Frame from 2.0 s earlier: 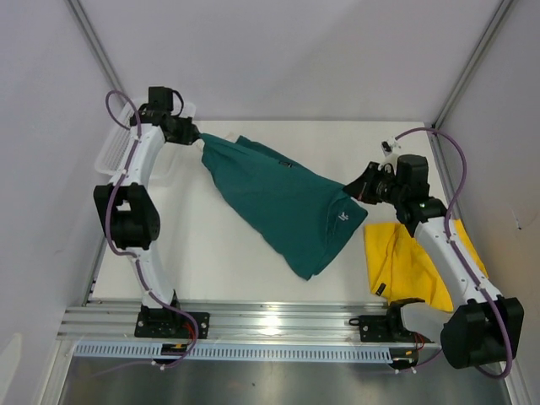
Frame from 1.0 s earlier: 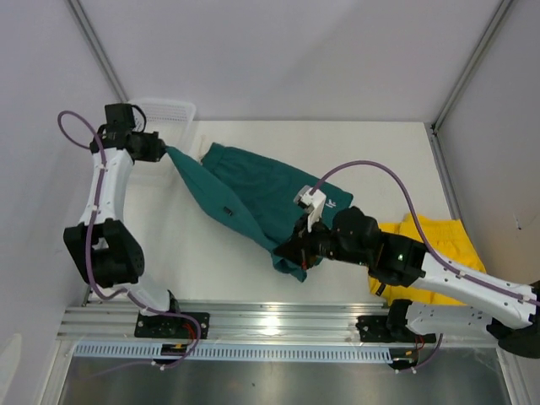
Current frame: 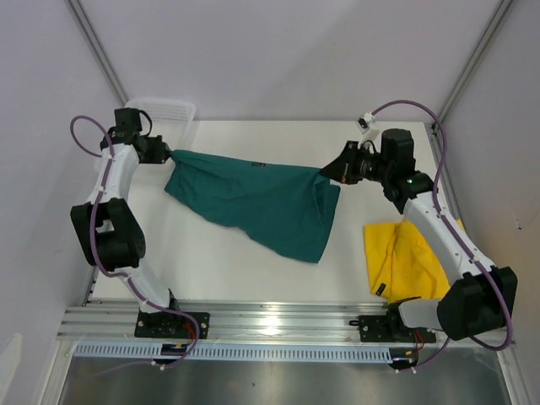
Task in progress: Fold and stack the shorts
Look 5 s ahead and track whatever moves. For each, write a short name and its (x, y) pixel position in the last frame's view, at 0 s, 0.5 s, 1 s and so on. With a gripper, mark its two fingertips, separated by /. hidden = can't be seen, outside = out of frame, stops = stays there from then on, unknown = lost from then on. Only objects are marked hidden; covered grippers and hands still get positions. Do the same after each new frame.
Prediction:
green shorts: (260, 199) (266, 191) (271, 183) (279, 176) (288, 174) (292, 175) (292, 175) (292, 175) (292, 175) (292, 175) (293, 181)
robot's left gripper: (170, 154)/(170, 154) (182, 132)/(182, 132) (198, 125)/(198, 125) (214, 108)/(214, 108) (245, 113)/(244, 90) (227, 97)/(229, 73) (211, 123)/(220, 101) (215, 135)/(227, 116) (217, 146)/(231, 129) (223, 147)/(235, 130) (232, 136)/(235, 131)
robot's right gripper: (321, 171)/(321, 171) (332, 163)/(332, 163) (340, 167)/(340, 167) (347, 168)/(347, 168) (362, 177)/(363, 178) (362, 176)/(374, 187) (344, 174)/(347, 176) (352, 196)/(352, 196) (343, 188)/(346, 190) (334, 179)/(341, 183) (333, 179)/(339, 182)

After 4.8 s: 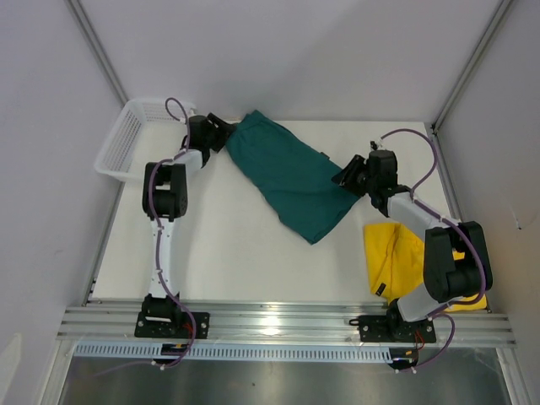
green shorts: (292, 175) (295, 194) (298, 213) (292, 235) (292, 239) (292, 241) (292, 241) (292, 241) (292, 241) stops
robot's left gripper: (228, 140)/(236, 128) (233, 142)/(234, 141) (222, 180)/(223, 179) (200, 227)/(202, 225) (187, 239)/(204, 219) (188, 238)/(203, 220) (196, 228)/(207, 211) (198, 226)/(204, 217) (202, 224)/(203, 223) (200, 220)/(201, 220) (198, 217)/(199, 217)
robot's right gripper: (333, 179)/(340, 183) (332, 181)/(338, 184) (312, 192)/(318, 195) (274, 224)/(276, 225) (264, 228)/(266, 228) (262, 224)/(264, 224) (264, 227)/(266, 227) (263, 228)/(265, 228) (263, 229)/(265, 229) (272, 226)/(273, 226) (275, 239)/(276, 239)

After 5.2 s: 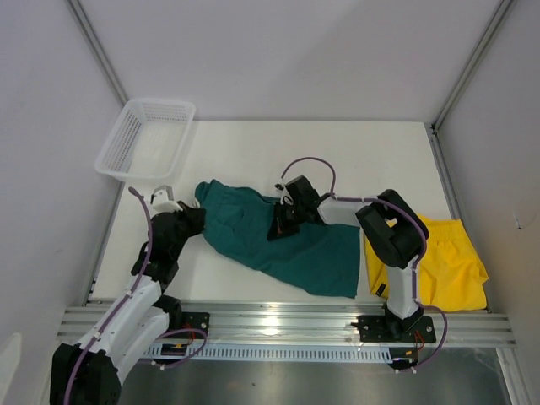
green shorts: (286, 240) (278, 239) (284, 238) (290, 237) (292, 238) (295, 237) (297, 237) (296, 236) (273, 227) (253, 228) (254, 227)
robot's left gripper: (203, 210)/(203, 210) (229, 201)/(230, 201) (238, 208)/(239, 208) (240, 207)/(241, 208) (255, 211)/(256, 212) (264, 206)/(265, 207) (265, 204)/(266, 204) (264, 203)/(265, 204) (248, 204)/(249, 205) (244, 206)/(245, 207) (250, 207)/(252, 207)
robot's right gripper: (268, 239)/(268, 239) (240, 228)/(240, 228) (259, 213)/(260, 214) (268, 209)/(268, 209) (266, 214)/(267, 214) (277, 194)/(281, 196) (305, 220)/(312, 222) (305, 237)/(311, 238) (279, 222)/(285, 223) (260, 226)/(267, 227) (278, 200)/(286, 202)

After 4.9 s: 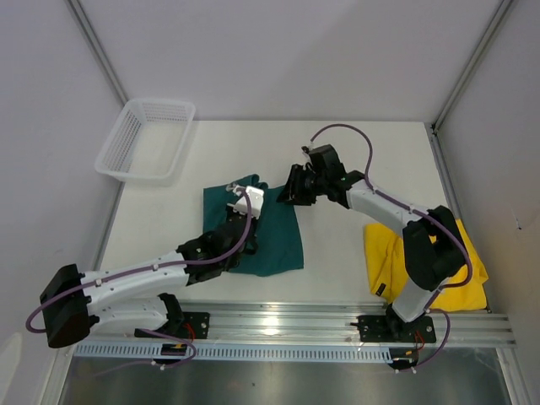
green shorts: (253, 228) (263, 223) stops
robot's left gripper: (249, 207)/(250, 208) (261, 199)/(262, 200) (270, 202)/(271, 203) (272, 204)/(274, 204) (274, 202)/(275, 203) (279, 202)/(280, 202) (289, 214)/(290, 215) (279, 214)/(304, 230) (245, 192)/(273, 197) (222, 205)/(247, 200) (217, 207)/(241, 199)
robot's right gripper: (278, 201)/(285, 203) (275, 204)/(281, 207) (292, 214)/(300, 216) (311, 225)/(320, 227) (308, 224)/(314, 226) (300, 232)/(302, 233) (299, 232)/(301, 232) (302, 231)/(304, 232) (308, 230)/(314, 232) (305, 225)/(323, 231) (275, 249)/(297, 266)

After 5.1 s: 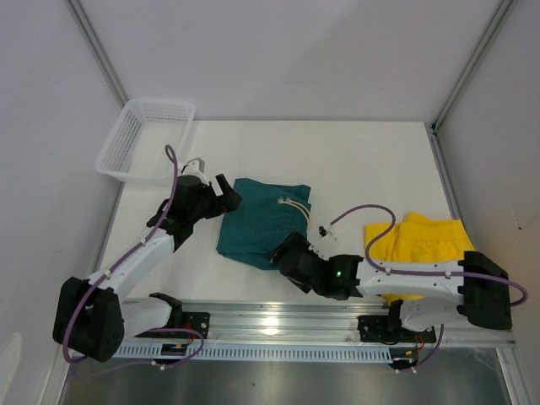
green shorts: (265, 223) (265, 223) (265, 222) (275, 216) (295, 209) (298, 208) (298, 208) (298, 208) (298, 208) (299, 208) (282, 216)
robot's left gripper: (216, 205)/(240, 197) (199, 211)/(223, 202) (183, 216)/(208, 204) (181, 218)/(205, 205) (197, 213)/(221, 204) (235, 170)/(258, 167) (253, 181)/(272, 179) (260, 184)/(278, 183) (263, 189)/(279, 188) (270, 197)/(275, 197) (243, 227)/(260, 225)
robot's right gripper: (269, 254)/(291, 272) (256, 253)/(274, 274) (254, 241)/(268, 263) (278, 247)/(278, 247) (327, 233)/(327, 233) (324, 225)/(338, 228) (319, 225)/(341, 235) (315, 225)/(329, 235) (327, 230)/(327, 230) (328, 228)/(328, 228) (316, 211)/(319, 211)

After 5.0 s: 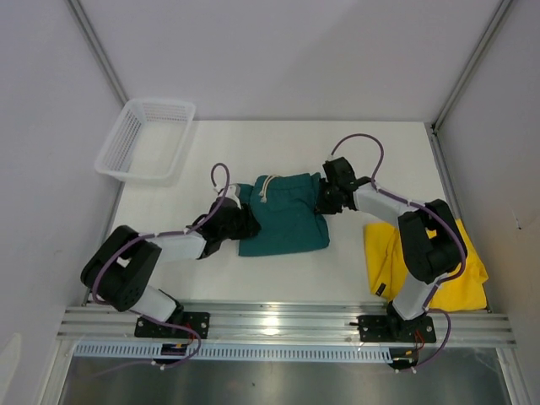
green shorts: (282, 216) (282, 216) (282, 216) (282, 216) (285, 215) (304, 212) (323, 209) (344, 210) (383, 232) (418, 253) (421, 256)
robot's left gripper: (245, 227)/(260, 225) (225, 219)/(249, 212) (235, 220)/(257, 213) (241, 215)/(256, 209) (241, 215)/(251, 211) (249, 215)/(250, 215) (262, 216)/(262, 216) (315, 208)/(315, 208) (371, 231)/(371, 231) (393, 252)/(393, 252) (395, 255)/(395, 255)
robot's right gripper: (316, 211)/(318, 211) (317, 212)/(335, 217) (309, 211)/(325, 217) (308, 213)/(320, 216) (309, 215)/(317, 217) (310, 217)/(310, 217) (322, 214)/(322, 214) (382, 197)/(382, 197) (445, 224)/(445, 224) (468, 254)/(468, 254) (464, 255)/(464, 255)

